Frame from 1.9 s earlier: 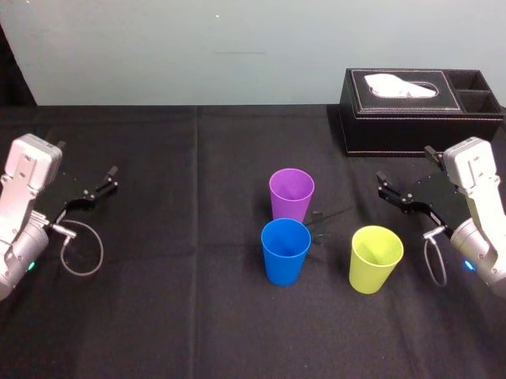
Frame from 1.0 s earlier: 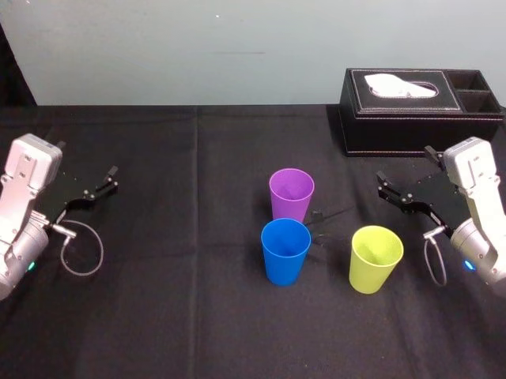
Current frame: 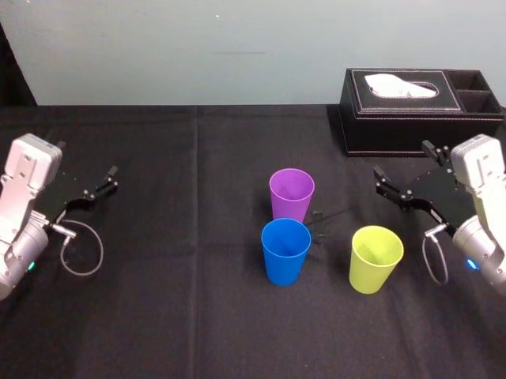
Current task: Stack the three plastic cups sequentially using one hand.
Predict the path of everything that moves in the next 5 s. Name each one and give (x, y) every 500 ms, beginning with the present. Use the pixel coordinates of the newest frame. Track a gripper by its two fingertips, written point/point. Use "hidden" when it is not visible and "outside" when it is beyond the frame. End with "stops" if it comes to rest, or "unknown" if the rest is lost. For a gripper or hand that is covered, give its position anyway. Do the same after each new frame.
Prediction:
robot's right gripper: (377, 168)/(422, 145) (397, 185)/(441, 161) (420, 242)/(459, 213) (427, 286)/(462, 252) (409, 299)/(442, 261) (382, 295)/(415, 259) (364, 288)/(397, 255) (356, 279)/(391, 248) (353, 269)/(389, 240) (350, 265)/(386, 238) (351, 263)/(383, 240)

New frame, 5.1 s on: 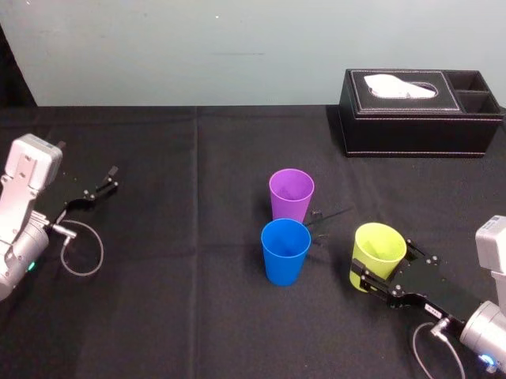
lime green plastic cup: (377, 257) (377, 254) (376, 236) (368, 193) (347, 161) (320, 150) (306, 152) (301, 158) (296, 167) (293, 186) (291, 194)
robot's right gripper: (353, 262)/(381, 241) (354, 260)/(380, 240) (351, 243)/(378, 221) (343, 199)/(370, 177) (321, 164)/(348, 143) (294, 153)/(321, 133) (279, 158)/(306, 138) (277, 165)/(304, 145) (275, 171)/(301, 151) (273, 172)/(305, 147) (272, 173)/(308, 146)

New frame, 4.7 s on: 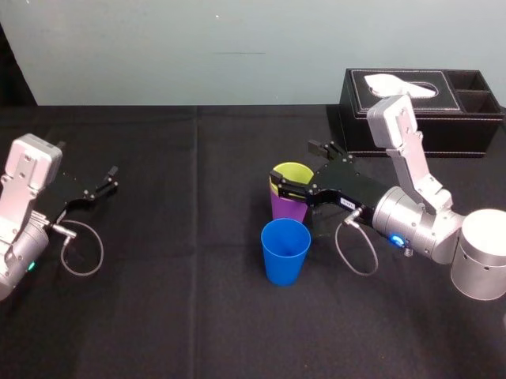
robot's right gripper: (272, 173)/(307, 146) (278, 170)/(314, 141) (313, 212)/(348, 177) (313, 279)/(343, 239) (297, 291)/(325, 254) (281, 285)/(309, 249) (272, 274)/(302, 240) (268, 265)/(299, 233) (258, 263)/(288, 231) (257, 261)/(285, 232) (260, 256)/(282, 233)

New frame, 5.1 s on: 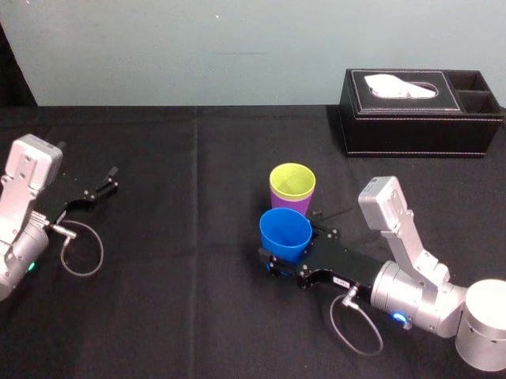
blue plastic cup: (285, 242) (291, 186) (301, 136) (299, 143) (299, 151) (300, 157) (298, 165) (295, 177) (293, 189) stops
robot's right gripper: (260, 251)/(282, 227) (263, 193)/(287, 168) (275, 144)/(299, 123) (273, 148)/(296, 130) (275, 159)/(298, 141) (275, 166)/(297, 148) (271, 169)/(303, 144) (279, 160)/(313, 135) (337, 147)/(379, 135) (359, 157)/(405, 155) (356, 159)/(402, 157)

